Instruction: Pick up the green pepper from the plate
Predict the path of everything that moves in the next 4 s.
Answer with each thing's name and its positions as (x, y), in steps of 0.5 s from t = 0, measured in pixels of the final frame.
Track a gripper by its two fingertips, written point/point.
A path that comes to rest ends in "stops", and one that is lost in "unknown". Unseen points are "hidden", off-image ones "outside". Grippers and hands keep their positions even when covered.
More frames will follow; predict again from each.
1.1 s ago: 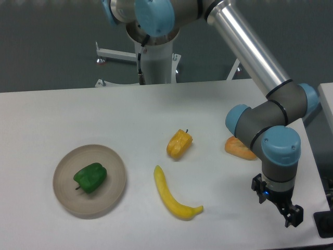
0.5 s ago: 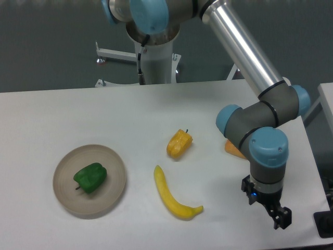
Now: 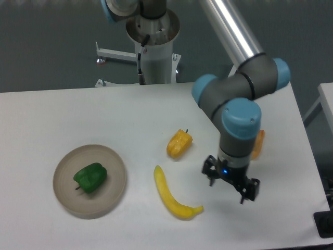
green bell pepper: (91, 178) (91, 178) (91, 178) (91, 178) (91, 178) (91, 178) (91, 178) (89, 178) (114, 177)
gripper: (246, 201)/(218, 184) (175, 185)/(147, 173) (126, 184)/(102, 167) (109, 178)/(88, 159) (108, 178)/(88, 159) (104, 179)/(84, 161) (102, 184)/(81, 166) (96, 181)/(87, 173) (113, 179)/(104, 172)

